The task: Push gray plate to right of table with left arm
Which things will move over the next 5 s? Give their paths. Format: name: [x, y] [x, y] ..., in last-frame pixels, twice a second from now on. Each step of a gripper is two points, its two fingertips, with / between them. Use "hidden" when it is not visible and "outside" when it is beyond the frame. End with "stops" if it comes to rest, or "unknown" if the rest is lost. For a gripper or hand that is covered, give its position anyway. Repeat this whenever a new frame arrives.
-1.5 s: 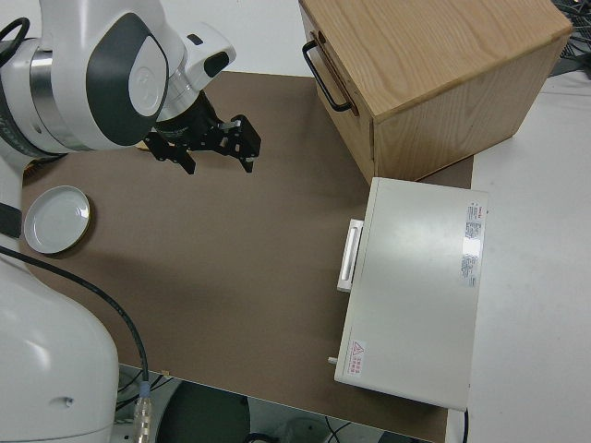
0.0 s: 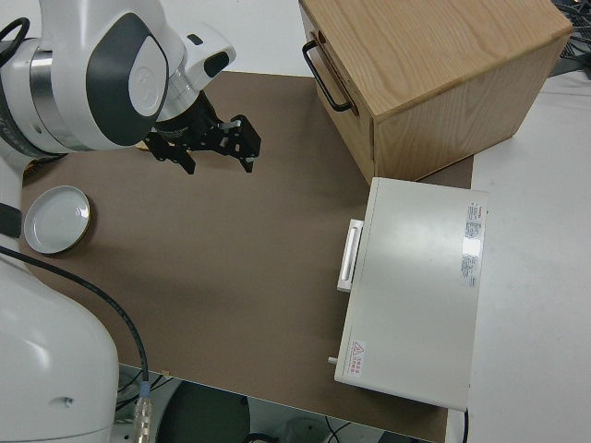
gray plate: [56, 220] [56, 220] [56, 220] [70, 227] [93, 240] [124, 252] [155, 260] [177, 263] [187, 264] [195, 265] [202, 266]
left gripper: outside outside [34, 234]/[38, 230] [47, 239]/[50, 234] [67, 245]/[70, 240] [96, 257]/[98, 251] [124, 267]/[126, 261] [145, 271]/[147, 266] [152, 265]/[154, 259] [154, 255]/[156, 250] [157, 246]/[159, 240]

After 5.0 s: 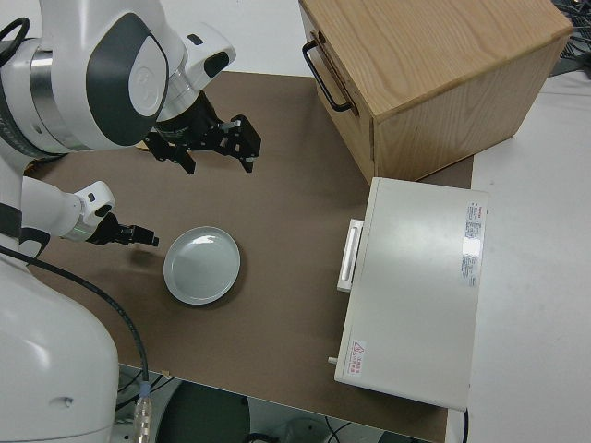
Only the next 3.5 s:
left gripper: [157, 246]/[159, 240] [115, 221]/[116, 215] [72, 196]/[74, 190] outside outside outside outside outside

